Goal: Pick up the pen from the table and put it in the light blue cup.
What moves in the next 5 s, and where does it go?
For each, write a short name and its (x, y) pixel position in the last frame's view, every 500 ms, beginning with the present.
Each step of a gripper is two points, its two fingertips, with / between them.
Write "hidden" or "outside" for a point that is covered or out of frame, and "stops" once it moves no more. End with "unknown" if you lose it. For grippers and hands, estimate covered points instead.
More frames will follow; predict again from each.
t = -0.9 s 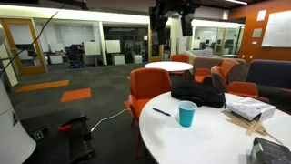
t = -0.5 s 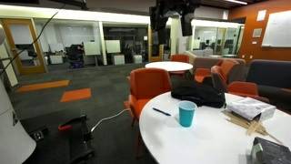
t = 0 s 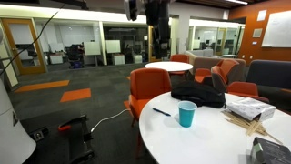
dark blue pen: (161, 112) (161, 112) (161, 112) (161, 112) (161, 112) (161, 112) (163, 111) (163, 110) (168, 103) (177, 95) (189, 90)
gripper: (165, 57)/(159, 59) (157, 80)/(159, 78) (162, 96)/(166, 91) (164, 106)/(169, 101) (164, 111)/(169, 106) (167, 115)/(171, 111) (169, 113)/(170, 112) (168, 113)/(169, 112) (176, 106)/(176, 105) (182, 94)/(182, 93) (198, 88)/(198, 88)

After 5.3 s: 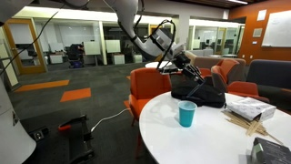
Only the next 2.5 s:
dark blue pen: (196, 89) (193, 92) (192, 97) (190, 103) (191, 113) (191, 113)
gripper: (202, 83)/(203, 83) (198, 83)/(199, 83) (196, 93)/(197, 92) (194, 96)/(194, 96) (191, 97)/(194, 96) (185, 87)/(192, 85)

